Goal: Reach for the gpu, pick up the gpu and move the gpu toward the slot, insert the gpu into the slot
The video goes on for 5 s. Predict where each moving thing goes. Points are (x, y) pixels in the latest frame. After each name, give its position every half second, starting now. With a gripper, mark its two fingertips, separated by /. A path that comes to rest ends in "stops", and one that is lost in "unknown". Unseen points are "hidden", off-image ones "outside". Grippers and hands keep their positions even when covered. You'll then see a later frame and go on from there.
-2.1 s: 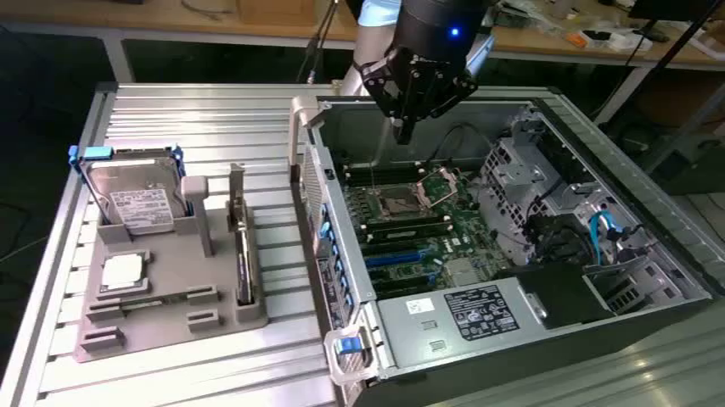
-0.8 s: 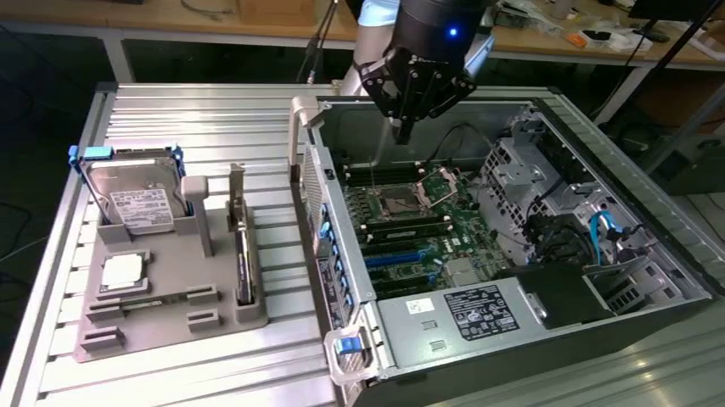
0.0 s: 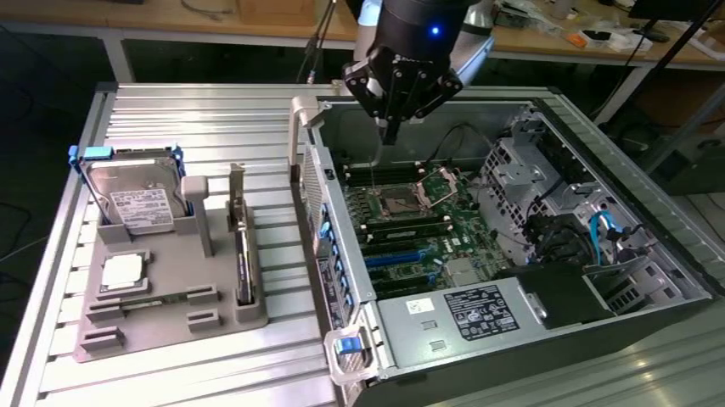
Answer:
gripper: (387, 136)/(387, 136) (380, 136)/(380, 136) (371, 137)/(370, 137) (363, 137)/(362, 137) (354, 138)/(353, 138) (345, 138)/(345, 138) (337, 139)/(336, 139) (328, 139)/(328, 139) (320, 140)/(320, 140) (312, 140)/(311, 140) (301, 141)/(301, 141)

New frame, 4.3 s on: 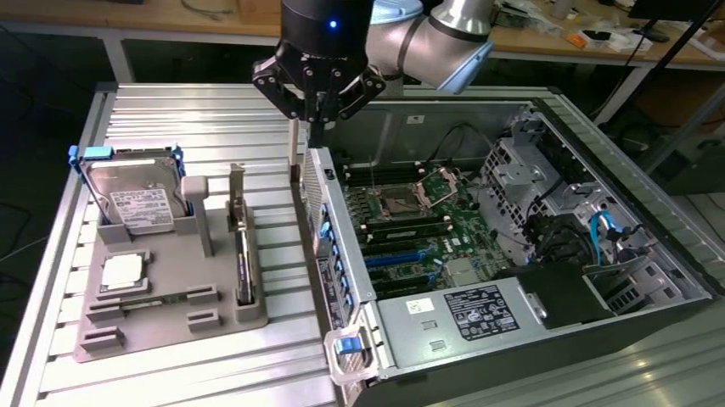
gripper: (315, 140)/(315, 140) (306, 141)/(305, 141) (295, 141)/(295, 141) (285, 142)/(285, 142) (273, 142)/(272, 143) (261, 143)/(261, 143) (251, 144)/(250, 144) (240, 144)/(239, 144) (230, 145)/(229, 145) stops

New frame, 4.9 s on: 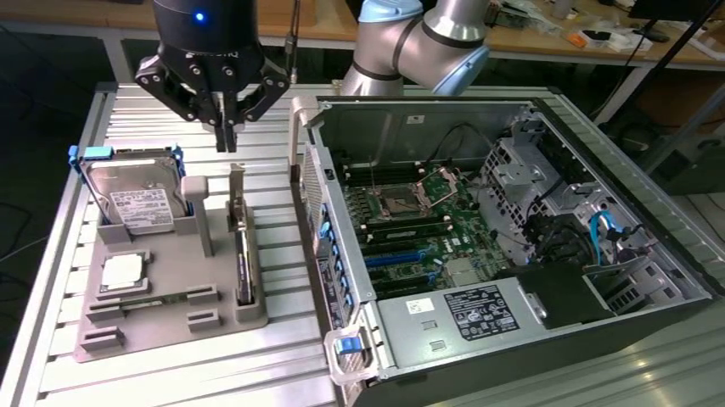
gripper: (229, 145)/(227, 145) (240, 145)/(216, 145) (244, 145)/(212, 145) (245, 152)/(212, 153) (243, 164)/(210, 165) (244, 176)/(211, 177) (243, 183)/(211, 184) (242, 188)/(210, 189) (240, 191)/(208, 194) (241, 197)/(209, 200) (244, 199)/(212, 202)

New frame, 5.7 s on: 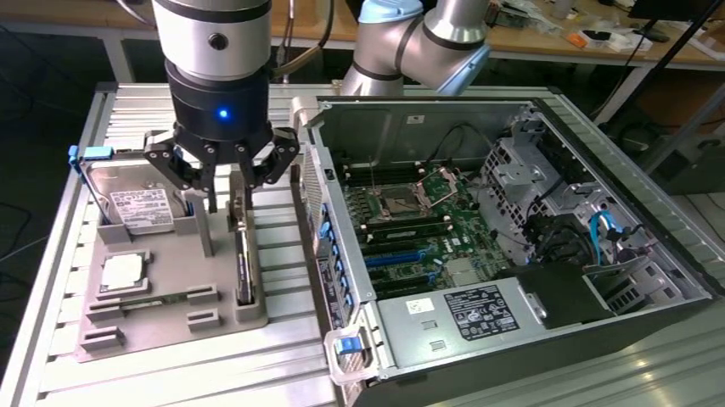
gripper: (249, 202)/(218, 205) (253, 204)/(223, 207) (253, 210)/(223, 213) (254, 215)/(224, 218) (254, 219)/(225, 223) (255, 224)/(226, 228) (255, 228)/(227, 232) (256, 233)/(228, 237) (256, 236)/(229, 241) (256, 240)/(229, 245) (256, 244)/(230, 249)

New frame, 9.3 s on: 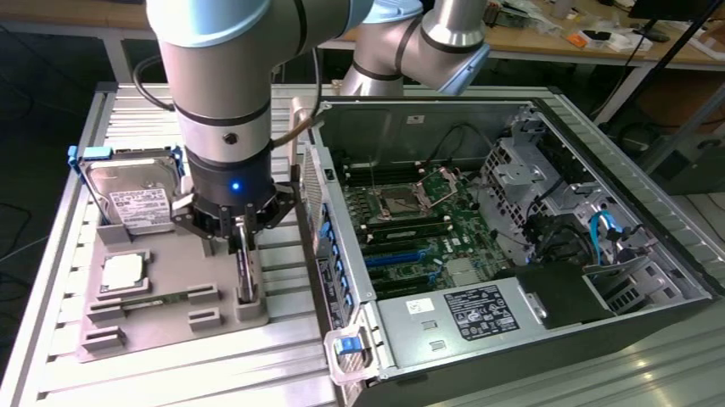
graphics card: (242, 240) (243, 237) (243, 235) (243, 232) (243, 226) (243, 218) (243, 211) (243, 204) (244, 196) (244, 187) (244, 177)
gripper: (251, 242)/(237, 245) (251, 240)/(237, 242) (251, 236)/(237, 239) (251, 232)/(236, 234) (251, 224)/(235, 227) (251, 216)/(235, 219) (250, 209)/(235, 212) (250, 201)/(235, 204) (251, 194)/(235, 196) (251, 185)/(234, 188) (250, 174)/(234, 177)

